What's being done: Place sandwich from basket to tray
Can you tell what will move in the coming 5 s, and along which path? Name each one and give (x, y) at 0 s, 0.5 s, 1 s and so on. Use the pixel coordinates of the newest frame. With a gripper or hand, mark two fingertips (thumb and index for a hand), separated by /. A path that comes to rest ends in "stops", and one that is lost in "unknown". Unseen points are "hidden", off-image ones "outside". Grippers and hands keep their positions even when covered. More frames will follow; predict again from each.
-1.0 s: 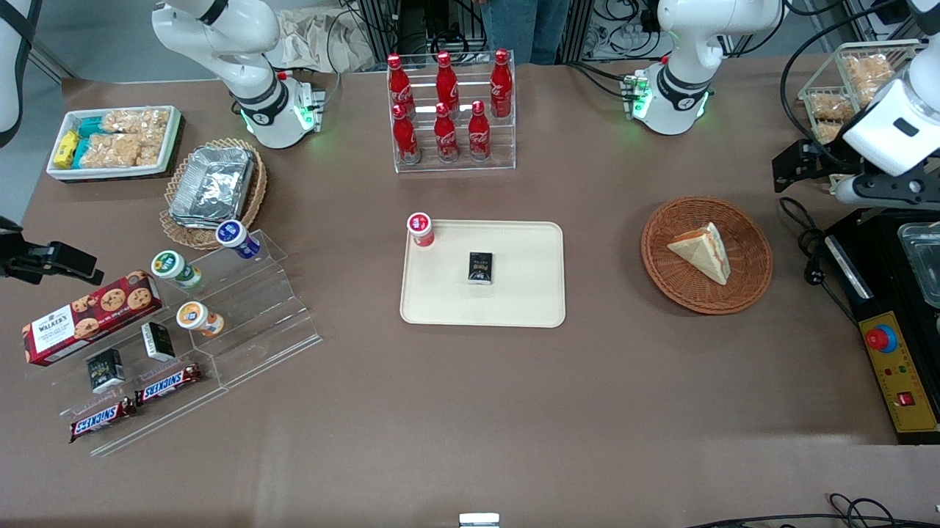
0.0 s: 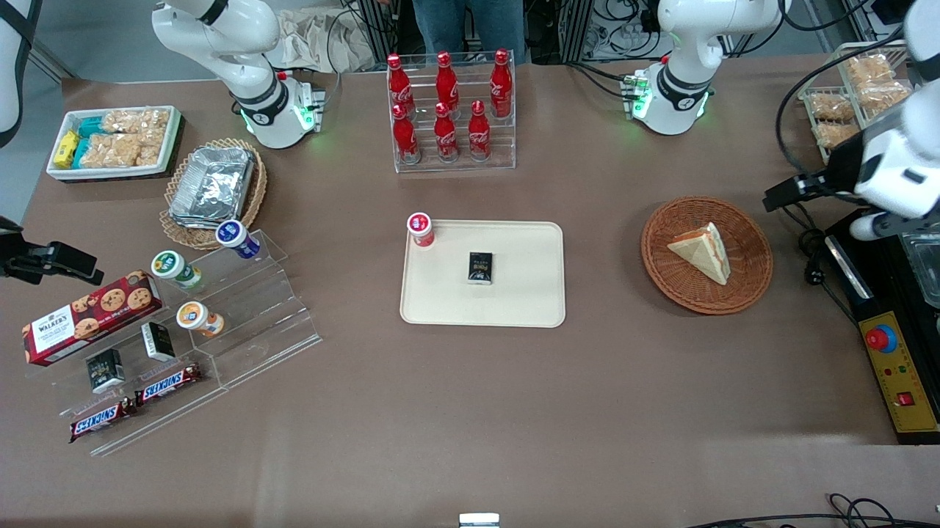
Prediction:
wrapped triangular sandwich: (703, 251) (703, 251) (703, 251) (703, 251) (703, 251) (703, 251) (703, 251) (709, 253) (716, 249) (640, 245) (585, 258)
hand on the left: outside outside (445, 11)/(441, 18) (476, 8)/(471, 15) (462, 15)/(456, 25) (462, 20)/(456, 31) (478, 21)/(472, 34) (472, 9)/(468, 19) (443, 15)/(438, 27) (398, 26)/(394, 38) (410, 35)/(405, 48)
hand on the right: outside outside outside outside (548, 3)/(554, 9) outside outside outside (548, 9)/(554, 19) (504, 19)/(509, 30) outside
gripper: (769, 207)/(820, 193) (737, 209)/(779, 184) (709, 210)/(745, 184) (703, 224)/(735, 199) (690, 233)/(721, 209) (686, 243)/(714, 221) (687, 249)/(715, 227) (698, 248)/(711, 238) (715, 234)/(724, 230) (634, 225)/(643, 224) (574, 230)/(582, 231)

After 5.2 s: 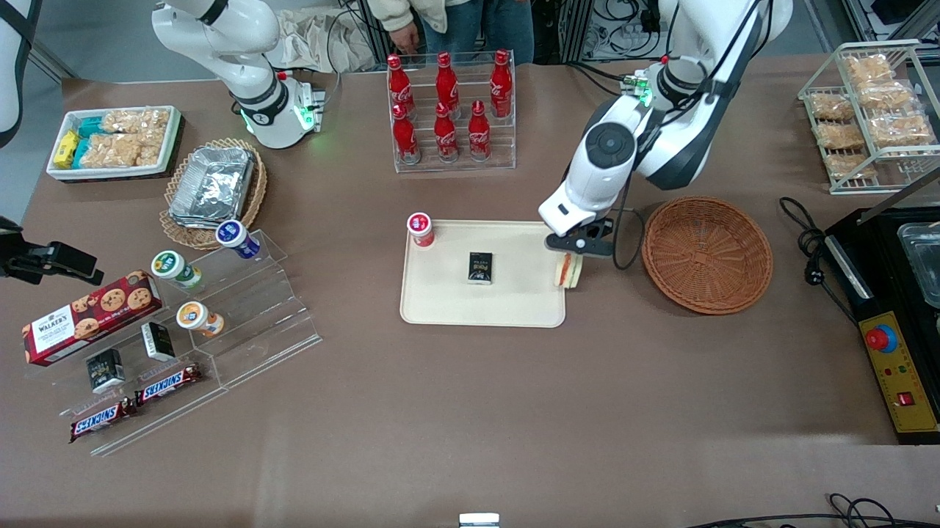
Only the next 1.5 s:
wrapped triangular sandwich: (568, 263) (554, 270) stops
hand on the left: (417, 38)/(413, 51) (471, 14)/(465, 27) (487, 8)/(483, 18) (447, 12)/(443, 23)
gripper: (567, 238)/(576, 239) (552, 249)/(560, 250) (540, 252)/(564, 255) (558, 245)/(604, 247)

